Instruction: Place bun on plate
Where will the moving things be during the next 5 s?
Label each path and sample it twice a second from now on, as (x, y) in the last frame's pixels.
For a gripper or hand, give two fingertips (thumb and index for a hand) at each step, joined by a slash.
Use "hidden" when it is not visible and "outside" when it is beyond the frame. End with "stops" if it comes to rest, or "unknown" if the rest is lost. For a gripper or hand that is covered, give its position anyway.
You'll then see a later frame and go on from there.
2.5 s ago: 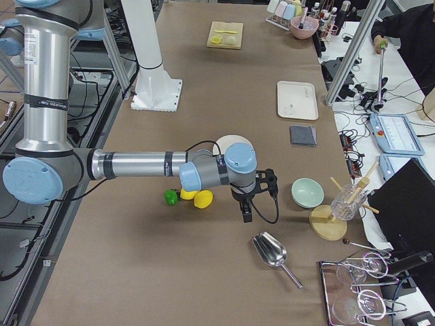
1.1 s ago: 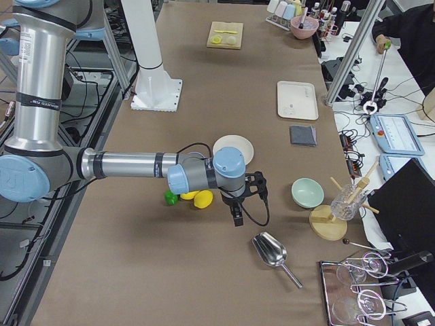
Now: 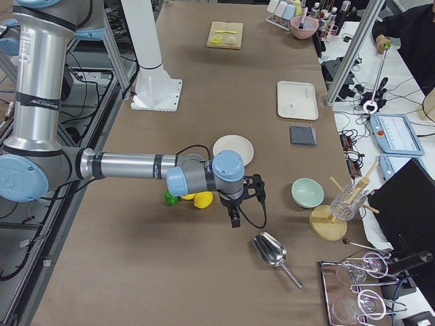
round cream plate: (233, 151) (233, 151) (233, 151) (233, 151) (233, 151) (233, 151) (233, 151) (233, 151) (235, 144) (240, 126) (240, 110)
robot's left gripper: outside outside outside outside outside outside outside outside outside outside/(241, 3) (239, 19)/(239, 25)
robot's right gripper: (231, 200)/(235, 222) (229, 199)/(234, 221) (231, 194)/(237, 216) (240, 172)/(242, 192) (238, 157)/(238, 175) (238, 158)/(237, 174) (237, 161)/(236, 175) (236, 167)/(236, 170) (237, 161)/(237, 162) (243, 141)/(243, 141) (240, 120)/(240, 121)

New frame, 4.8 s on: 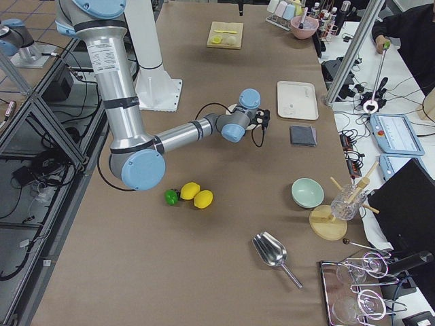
round cream plate: (243, 117) (237, 102) (234, 99) stops
small pale bun: (231, 40) (231, 40) (231, 40) (231, 40) (231, 40) (231, 40) (234, 41) (237, 46) (235, 62) (234, 78) (232, 92)
robot's left gripper: (241, 10)/(240, 16) (238, 27)/(237, 33) (234, 36)/(234, 42) (233, 39)/(233, 44) (232, 39)/(232, 43) (232, 40)/(231, 42) (232, 41)/(232, 41) (240, 46)/(240, 46) (240, 63)/(240, 63) (234, 82)/(234, 83) (232, 93)/(232, 94)
robot's right gripper: (243, 128)/(243, 129) (235, 112)/(235, 113) (230, 107)/(230, 108) (229, 107)/(228, 107) (229, 106)/(229, 107) (229, 106)/(229, 108) (232, 98)/(229, 109) (240, 96)/(236, 111) (249, 115)/(246, 131) (253, 135)/(252, 151) (252, 149)/(252, 166)

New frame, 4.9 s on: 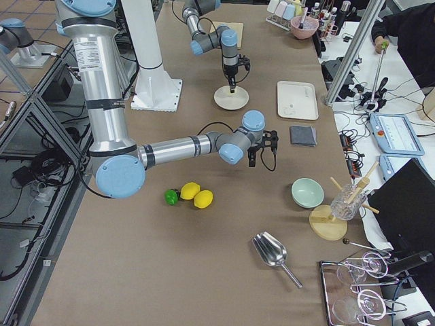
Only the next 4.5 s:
reacher tool with green handle: (378, 77) (378, 77) (378, 77) (378, 77) (378, 77) (379, 75) (381, 72) (382, 69) (341, 66) (300, 63)
person's hand: (387, 46)/(381, 52) (387, 46)/(381, 52) (387, 46)/(381, 52) (387, 46)/(381, 52) (387, 45)/(381, 52) (387, 45)/(381, 52) (387, 45)/(381, 52) (387, 45)/(381, 52) (367, 42)/(363, 50) (347, 40)/(344, 48)
robot's left gripper: (232, 92)/(232, 93) (231, 94)/(232, 98) (231, 90)/(233, 98) (235, 80)/(238, 87) (249, 39)/(249, 47) (258, 1)/(254, 9) outside stops
robot's right gripper: (252, 147)/(252, 164) (252, 155)/(253, 172) (255, 155)/(255, 173) (258, 155)/(258, 173) (265, 169)/(269, 188) (270, 178)/(276, 198) (268, 180)/(274, 200) (266, 183)/(271, 203) stops

